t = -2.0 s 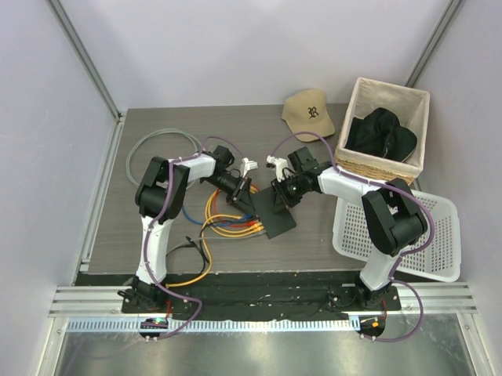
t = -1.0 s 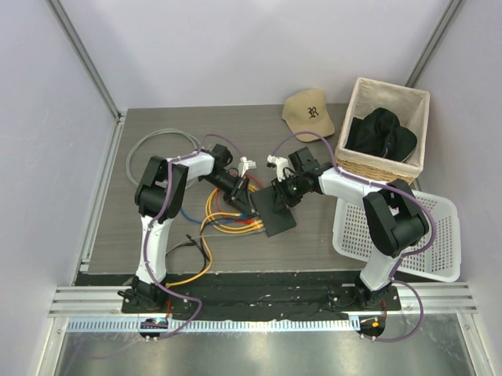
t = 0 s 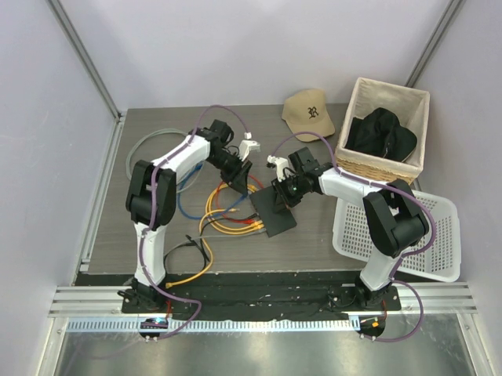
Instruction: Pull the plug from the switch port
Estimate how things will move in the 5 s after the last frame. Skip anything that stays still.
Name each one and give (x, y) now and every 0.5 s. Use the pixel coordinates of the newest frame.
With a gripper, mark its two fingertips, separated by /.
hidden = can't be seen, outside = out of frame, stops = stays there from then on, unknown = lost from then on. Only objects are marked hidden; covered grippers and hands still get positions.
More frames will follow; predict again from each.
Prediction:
blue ethernet cable: (202, 196) (203, 199) (203, 201) (198, 205) (181, 196) (163, 177) (161, 172) stops
yellow ethernet cable: (203, 248) (203, 250) (203, 250) (203, 250) (203, 250) (203, 250) (203, 250) (203, 250) (203, 250) (203, 250) (202, 233)
robot's left gripper: (243, 189)/(247, 194) (190, 182)/(211, 193) (172, 201)/(185, 202) (177, 204)/(177, 204) (163, 181)/(163, 181) (136, 168)/(136, 168) (134, 162)/(145, 161) (186, 158)/(200, 159) (222, 197)/(231, 205) (205, 212)/(214, 220) (209, 217)/(209, 217)

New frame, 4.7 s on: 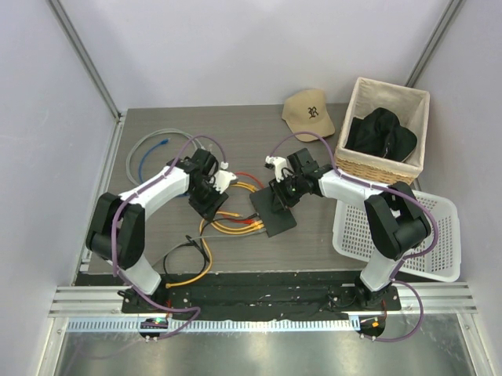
yellow ethernet cable: (203, 250) (201, 224) (199, 198) (185, 159) (168, 160) (169, 158) (167, 156) stops
robot's left gripper: (205, 214)/(212, 221) (206, 205)/(206, 205) (181, 167)/(181, 167) (158, 136)/(158, 136) (146, 121)/(146, 121) (156, 121)/(167, 129) (214, 126)/(224, 133) (244, 203)/(254, 206) (248, 205)/(257, 207) (250, 210)/(257, 212) (252, 214)/(258, 215)

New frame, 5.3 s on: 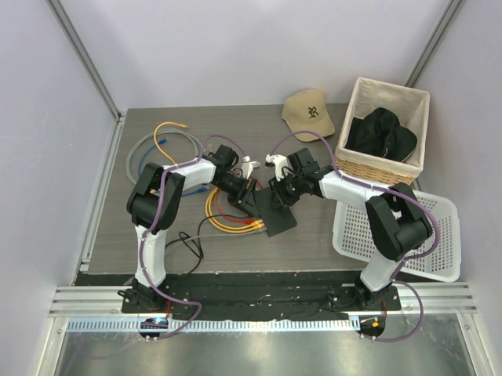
black cable: (198, 243) (198, 244) (202, 241) (202, 239) (202, 238) (202, 237) (197, 242) (195, 242) (193, 225) (174, 227) (163, 243)
robot's left gripper: (253, 214)/(258, 215) (257, 214)/(258, 214) (257, 208)/(257, 208) (257, 206)/(257, 206) (256, 205)/(257, 205) (255, 204)/(255, 204) (251, 212)/(252, 212) (246, 212)/(246, 212) (236, 177)/(236, 177) (178, 185)/(181, 187) (168, 195)/(184, 205)

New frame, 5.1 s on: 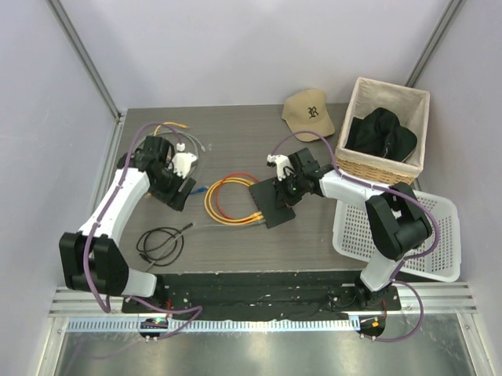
robot's left gripper: (166, 198)/(182, 209) (205, 198)/(220, 205) (213, 183)/(236, 194) (229, 177)/(250, 183) (250, 200)/(260, 200) (249, 207)/(257, 208) (253, 212)/(260, 213) (254, 213)/(260, 213) (254, 213)/(260, 213) (255, 212)/(261, 211) (258, 215)/(264, 214)

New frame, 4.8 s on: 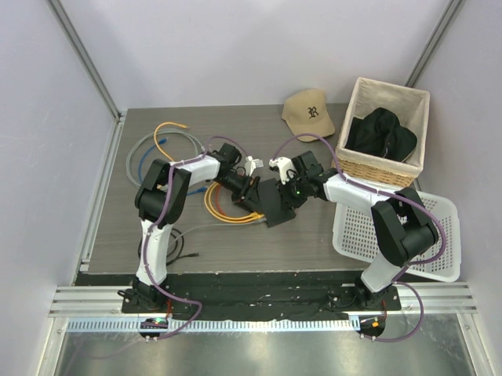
yellow ethernet cable: (231, 201) (231, 199) (231, 199) (231, 199) (231, 200) (231, 201) (231, 202) (231, 201) (231, 198) (231, 196) (227, 188)
robot's left gripper: (257, 213)/(263, 213) (258, 214)/(265, 214) (256, 213)/(262, 213) (255, 212)/(260, 211) (256, 212)/(260, 211) (258, 211)/(258, 211) (259, 213)/(259, 213) (260, 212)/(260, 212) (260, 210)/(260, 210) (258, 210)/(258, 210) (252, 213)/(252, 213)
robot's right gripper: (282, 207)/(283, 206) (282, 208)/(283, 207) (282, 208)/(283, 207) (282, 208)/(283, 207) (281, 208)/(283, 207) (280, 208)/(282, 207) (271, 204)/(272, 203) (269, 206)/(269, 205) (265, 205)/(266, 205) stops

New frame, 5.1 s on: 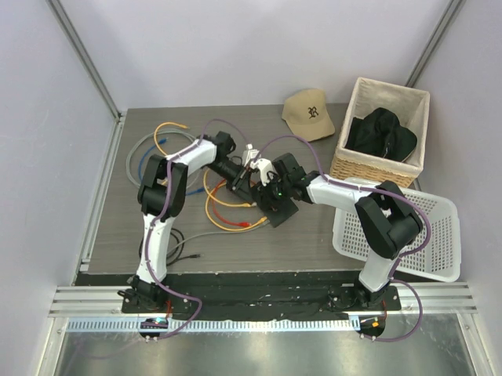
yellow ethernet cable: (226, 186) (222, 185) (223, 185) (224, 184) (224, 185) (225, 182) (212, 141) (172, 141) (156, 143) stops
robot's left gripper: (252, 202)/(252, 203) (207, 185)/(219, 191) (189, 192)/(203, 194) (195, 193)/(206, 192) (199, 193)/(209, 191) (205, 191)/(205, 191) (197, 140)/(197, 140) (157, 136)/(157, 135) (162, 144)/(174, 139) (239, 187)/(248, 189) (251, 206)/(259, 207)
robot's right gripper: (262, 208)/(263, 207) (262, 208)/(263, 207) (262, 208)/(262, 208) (263, 211)/(264, 210) (263, 210)/(264, 210) (263, 211)/(264, 210) (263, 211)/(264, 210) (263, 211)/(264, 210) (263, 211)/(264, 210) (268, 210)/(268, 209) (283, 207)/(283, 207)

